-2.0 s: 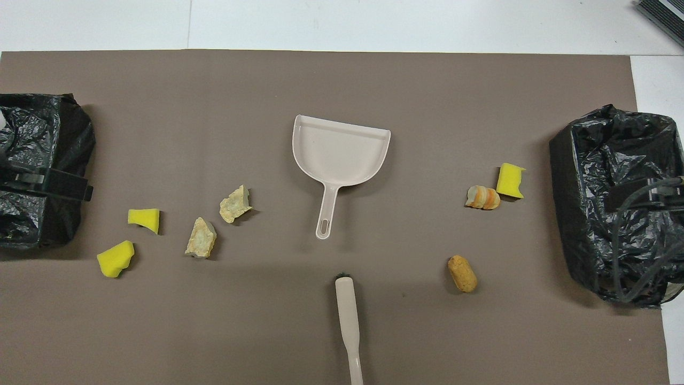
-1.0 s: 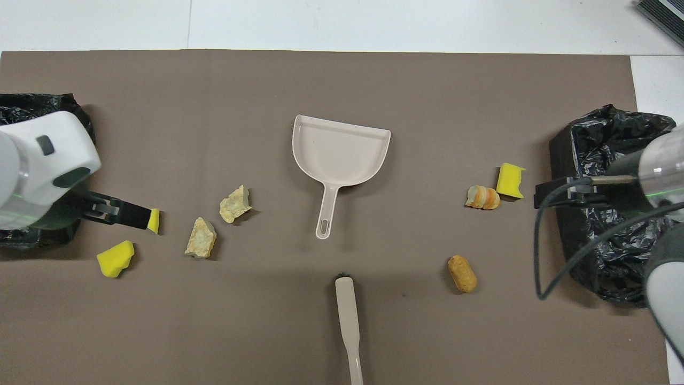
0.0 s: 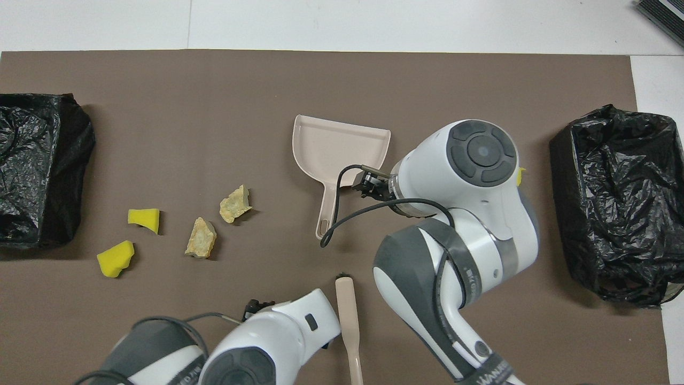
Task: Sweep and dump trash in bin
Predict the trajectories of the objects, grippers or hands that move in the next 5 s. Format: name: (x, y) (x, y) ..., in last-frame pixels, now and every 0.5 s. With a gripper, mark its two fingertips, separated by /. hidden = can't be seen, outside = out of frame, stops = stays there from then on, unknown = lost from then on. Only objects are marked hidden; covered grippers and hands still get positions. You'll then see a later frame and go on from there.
beige dustpan: (340, 160) (340, 160) (340, 160) (340, 160) (340, 160) (340, 160) (343, 161) (354, 166) stops
beige hand brush: (349, 329) (349, 329) (349, 329) (349, 329) (349, 329) (349, 329) (349, 329) (351, 329) (359, 329) (347, 332) (333, 333)
robot's left gripper: (317, 318)/(273, 304) (359, 362)/(315, 351) (365, 361)/(322, 354) (367, 360)/(324, 353) (370, 355)/(328, 350) (372, 356)/(330, 353) (378, 369)/(337, 366) (373, 367)/(343, 366) (364, 366)/(352, 365) (357, 369)/(346, 369) (343, 376)/(331, 377)
robot's right gripper: (409, 211)/(367, 193) (359, 219)/(323, 199) (347, 217)/(312, 199) (339, 214)/(320, 205) (339, 215)/(320, 205) (344, 217)/(317, 204) (343, 218)/(318, 207) (337, 217)/(324, 211) (340, 218)/(326, 214) (357, 205)/(342, 204) (387, 196)/(373, 201)

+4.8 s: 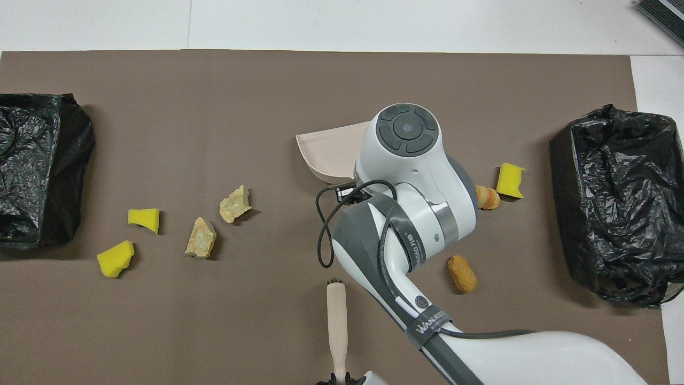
beige dustpan: (348, 164) (354, 172) (355, 178) (353, 184) (352, 188) (352, 188) (344, 187) (345, 204) (348, 219) stops
beige hand brush: (338, 335) (327, 330) (311, 316) (279, 287) (238, 261) (191, 241) (127, 228) (87, 238) (74, 263) (80, 283) (113, 270)
small yellow sponge wedge: (144, 219) (144, 219) (144, 219) (144, 219) (144, 219) (144, 219) (144, 219) (144, 219) (144, 219) (144, 219) (157, 214)
yellow sponge chunk: (115, 258) (115, 258) (115, 258) (115, 258) (115, 258) hidden (115, 258) (115, 258) (115, 258) (115, 258) (143, 247)
robot's left gripper: (347, 375)/(335, 376) (341, 373)/(329, 375) (321, 350)/(309, 352) (294, 317)/(281, 319) (249, 286)/(236, 287) (199, 261)/(185, 263) (134, 248)/(121, 251) (89, 254)/(76, 259) (73, 288)/(60, 292) (82, 309)/(69, 312) (116, 294)/(104, 296)
robot's right gripper: (374, 197)/(359, 200) (401, 199)/(390, 209) (414, 200)/(406, 212) (415, 200)/(410, 212) (414, 202)/(410, 215) (414, 203)/(410, 215) (410, 198)/(406, 211) (410, 216)/(407, 230) (412, 227)/(409, 241) stops

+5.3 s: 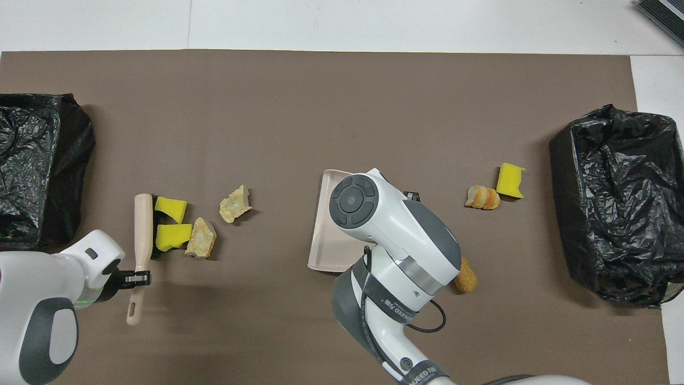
beige dustpan: (354, 222) (369, 223) stops
beige hand brush: (142, 253) (192, 240) (243, 244) (296, 249) (343, 256) (344, 265) (286, 260) (260, 288) (264, 286) (274, 257) (313, 255)
small yellow sponge wedge: (171, 209) (217, 196) (264, 197) (295, 202) (274, 220) (274, 208) (274, 207) (274, 207) (274, 207) (280, 207) (320, 206)
yellow sponge chunk: (172, 236) (220, 224) (270, 224) (321, 225) (369, 225) (373, 234) stops
jagged pale bread piece: (235, 203) (247, 201) (286, 194) (324, 192) (354, 191) (354, 206) stops
oblong pale bread piece: (201, 238) (231, 246) (253, 257) hidden hidden hidden hidden (272, 265) (276, 263) (291, 253) (321, 253)
robot's left gripper: (147, 275)/(136, 276) (201, 259)/(190, 260) (255, 267)/(245, 268) (306, 269)/(296, 271) (355, 278)/(344, 278) (359, 288)/(347, 290) (302, 275)/(292, 282) (283, 302)/(276, 313) (283, 300)/(274, 308) (286, 271)/(276, 276) (326, 275)/(315, 278)
robot's right gripper: (418, 225)/(416, 238) (437, 215)/(437, 229) stops

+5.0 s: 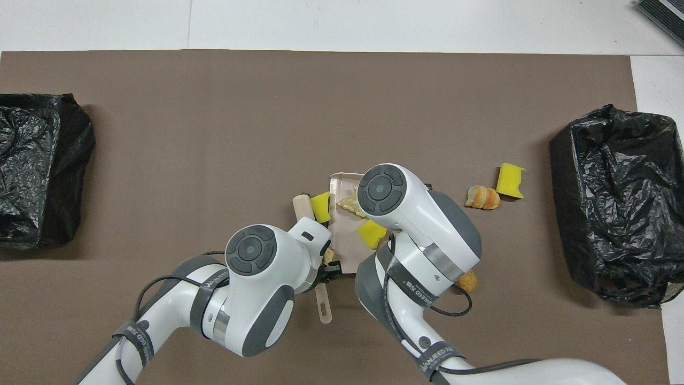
beige dustpan: (366, 224) (366, 224) (364, 220) (365, 216) (371, 211) (383, 194) (414, 163) (464, 131) (538, 123) (617, 116) (635, 118)
beige hand brush: (313, 255) (351, 261) (363, 264) (355, 267) (327, 262) (296, 249) (305, 261) (342, 296) (352, 313) (359, 327) (361, 331)
small yellow sponge wedge: (321, 206) (356, 200) (354, 198) (346, 202) (350, 202) (362, 184) (397, 150) (450, 117) (530, 106) (614, 95) (633, 98)
yellow sponge chunk: (373, 233) (379, 231) (379, 225) (377, 222) (383, 221) (397, 205) (428, 178) (469, 151) (537, 142) (610, 134) (628, 136)
jagged pale bread piece: (352, 205) hidden hidden (369, 196) (378, 193) (395, 176) (432, 147) (485, 123) (565, 122) (648, 123) (666, 125)
oblong pale bread piece: (322, 253) hidden hidden (350, 241) (356, 238) (364, 224) (390, 190) (428, 149) (502, 127) (581, 106) (600, 107)
robot's left gripper: (326, 276)/(316, 278) (372, 286)/(361, 287) (378, 282)/(366, 283) (370, 293)/(358, 295) (342, 289)/(329, 291) (308, 270)/(296, 274) (312, 279)/(300, 282) (352, 319)/(340, 321) (365, 354)/(353, 356) (373, 357)/(362, 359) (372, 366)/(361, 368)
robot's right gripper: (432, 216)/(432, 230) (432, 217)/(432, 231) (432, 216)/(432, 229) (432, 211)/(431, 225) (434, 213)/(434, 227) (452, 198)/(450, 212) (488, 182)/(484, 196) (528, 180)/(517, 191) (607, 184)/(589, 188) (660, 190)/(642, 191) outside/(673, 198)

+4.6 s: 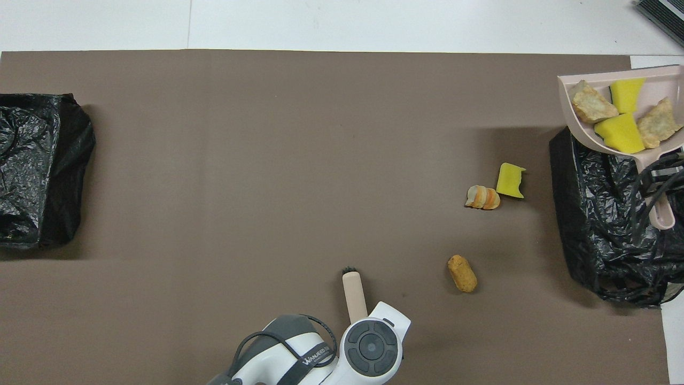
beige dustpan: (628, 115) (636, 118) (643, 121) (642, 121) (643, 126) (648, 144) (654, 176) (658, 177) (673, 172) (640, 153) (604, 125)
small yellow sponge wedge: (626, 94) (634, 98) (642, 103) (639, 103) (637, 109) (637, 131) (637, 168) (631, 172) (599, 174) hidden (596, 171)
yellow sponge chunk: (620, 133) (630, 136) (640, 140) (639, 141) (645, 146) (660, 163) (671, 191) (671, 189) (623, 184) (639, 209) (641, 210)
jagged pale bread piece: (659, 123) (667, 125) (675, 127) (674, 127) (674, 126) (674, 134) (670, 159) (662, 156) (607, 152) hidden hidden
oblong pale bread piece: (592, 103) (601, 108) (610, 113) (608, 117) (610, 128) (620, 159) (634, 201) (637, 203) (602, 211) (598, 215) (598, 215)
robot's left gripper: (373, 357)/(362, 360) (374, 367)/(362, 370) (373, 370)/(362, 372) (376, 370)/(357, 373) (379, 348)/(337, 356) (365, 328)/(322, 337) (362, 324)/(319, 334) (361, 324)/(318, 334) (361, 324)/(318, 334) (349, 308)/(306, 319) (306, 255)/(260, 260)
robot's right gripper: (664, 190)/(646, 191) outside/(674, 198) outside/(676, 198) outside/(677, 198) outside outside outside outside outside outside outside/(669, 188)

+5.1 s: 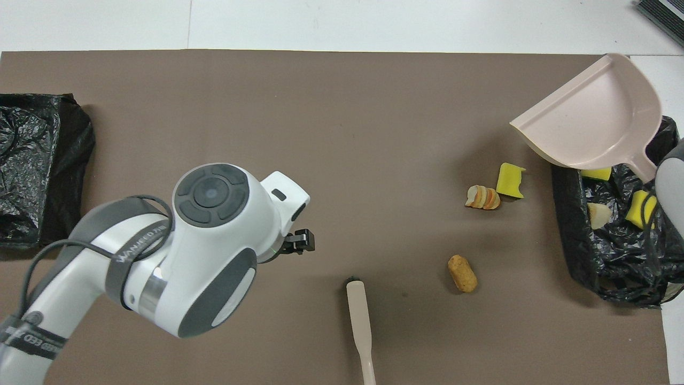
beige dustpan: (598, 121) (512, 117) (432, 118) (391, 140) (367, 155) stops
robot's left gripper: (297, 246)/(250, 251) (233, 209)/(184, 207) (172, 207)/(121, 198) (147, 213)/(96, 202) (147, 216)/(96, 204) (151, 218)/(100, 206) (162, 223)/(112, 211) (176, 222)/(128, 210) (178, 222)/(131, 211) (181, 223)/(135, 212) (240, 206)/(196, 200)
robot's right gripper: (669, 178)/(654, 188) (547, 187)/(530, 190) (438, 186)/(423, 184) (371, 210)/(358, 209) (370, 212)/(357, 212) (370, 212)/(357, 212) (380, 209)/(345, 207) (388, 239)/(345, 238) (394, 317)/(350, 321) (375, 367)/(333, 370) (385, 371)/(347, 373)

